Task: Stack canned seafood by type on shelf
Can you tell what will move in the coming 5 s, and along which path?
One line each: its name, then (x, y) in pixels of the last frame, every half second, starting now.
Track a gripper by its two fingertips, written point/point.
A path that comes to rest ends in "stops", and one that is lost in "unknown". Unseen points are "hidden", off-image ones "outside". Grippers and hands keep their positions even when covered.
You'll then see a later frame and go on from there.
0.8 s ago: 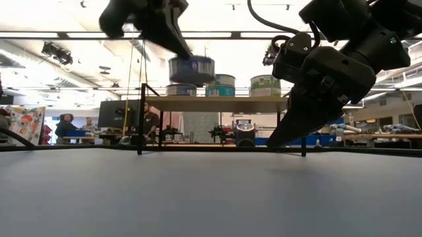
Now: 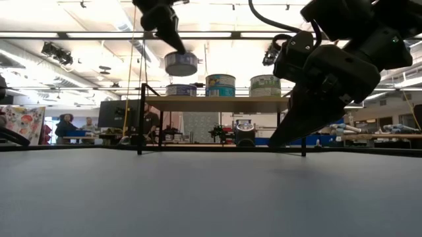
blue seafood can: (181, 64) (183, 71) (184, 78) (185, 80) (185, 80) (181, 80) (178, 79) stops
robot's left gripper: (185, 51)/(185, 51) (185, 69)/(185, 69) (189, 72)/(189, 72) (190, 71)/(190, 72) (190, 73)/(190, 73) (184, 79)/(184, 79) (179, 75)/(179, 75) (188, 42)/(188, 42) (200, 18)/(200, 18) (193, 13)/(193, 13) (190, 18)/(190, 18)
robot's right gripper: (271, 146)/(271, 146) (271, 145)/(271, 146) (272, 145)/(272, 145) (272, 145)/(272, 145) (275, 145)/(275, 145) (275, 145)/(274, 145) (275, 144)/(274, 145) (266, 114)/(266, 114) (251, 59)/(251, 59) (253, 47)/(253, 47) (264, 52)/(264, 52)

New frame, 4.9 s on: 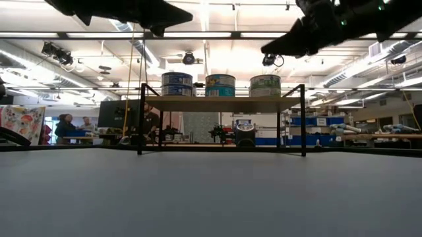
robot's left gripper: (192, 16)/(192, 16) (179, 24)/(179, 24) (160, 44)/(160, 44) (135, 51)/(135, 51) (119, 56)/(119, 56) (109, 55)/(109, 55) (109, 60)/(109, 60) (116, 70)/(116, 70) (117, 60)/(117, 60) stops
robot's right gripper: (260, 49)/(260, 49) (284, 58)/(284, 58) (296, 65)/(296, 65) (308, 67)/(308, 67) (319, 67)/(319, 67) (328, 62)/(328, 62) (328, 63)/(328, 63) (322, 72)/(322, 72) stops

